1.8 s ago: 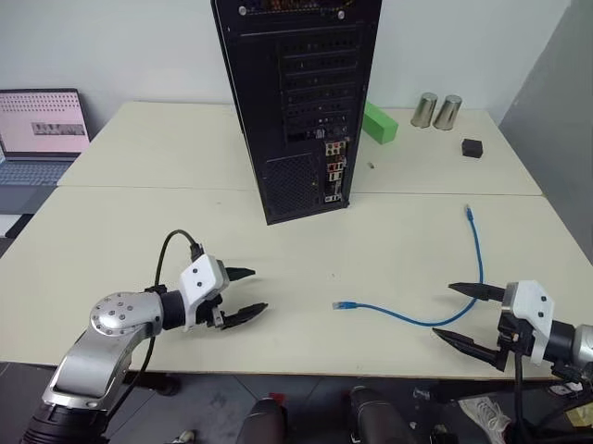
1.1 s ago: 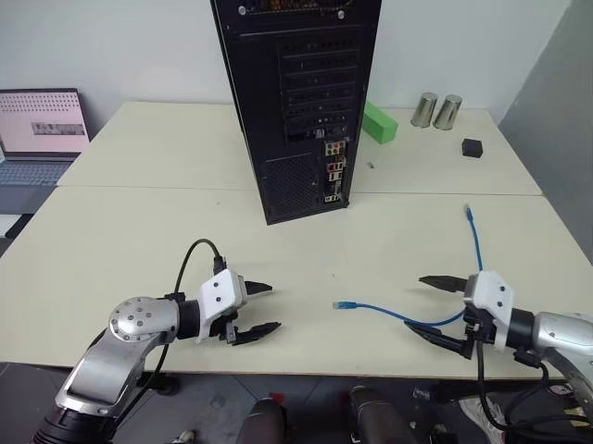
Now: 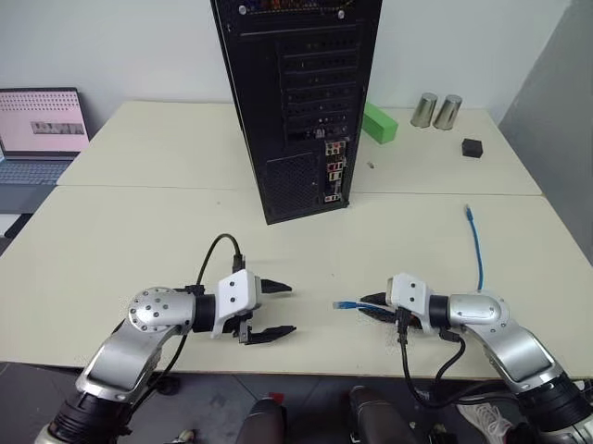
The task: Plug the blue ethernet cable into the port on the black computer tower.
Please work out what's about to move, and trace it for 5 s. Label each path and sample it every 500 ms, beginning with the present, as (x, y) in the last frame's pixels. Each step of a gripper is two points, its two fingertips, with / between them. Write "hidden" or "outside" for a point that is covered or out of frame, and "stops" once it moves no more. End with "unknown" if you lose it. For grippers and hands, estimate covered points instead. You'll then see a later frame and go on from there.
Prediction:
blue ethernet cable: (435, 289) (428, 286) (423, 285) (421, 286) (422, 286) (423, 284) (423, 283) (423, 282) (423, 282) (419, 257) (411, 249)
left gripper: (293, 290)/(296, 327) (308, 283)/(309, 321) (321, 289)/(322, 316) (322, 294)/(322, 302) (325, 291)/(324, 301) (333, 280)/(327, 293) (335, 273)/(329, 286) (335, 269)/(330, 282) (335, 263)/(329, 283) (290, 227)/(308, 259) (282, 217)/(306, 243)
right gripper: (359, 299)/(358, 308) (349, 296)/(349, 301) (343, 294)/(343, 299) (338, 296)/(338, 301) (355, 283)/(351, 311) (351, 270)/(342, 299) (344, 270)/(337, 290) (338, 274)/(336, 282) (340, 276)/(339, 282) (350, 218)/(347, 224) (344, 201)/(341, 206)

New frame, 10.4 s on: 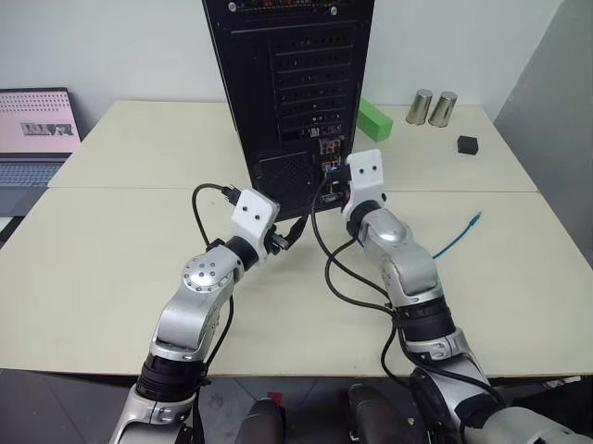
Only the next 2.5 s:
blue ethernet cable: (395, 234) (390, 232) (383, 231) (382, 231) (384, 232) (387, 233)
left gripper: (272, 199)/(309, 214) (269, 196)/(305, 212) (265, 193)/(301, 209) (261, 191)/(297, 209) (257, 190)/(292, 211) (253, 189)/(287, 212)
right gripper: (332, 170)/(329, 175) (326, 168)/(323, 172) (318, 165)/(315, 170) (321, 166)/(313, 173) (338, 168)/(319, 184) (354, 171)/(324, 194)

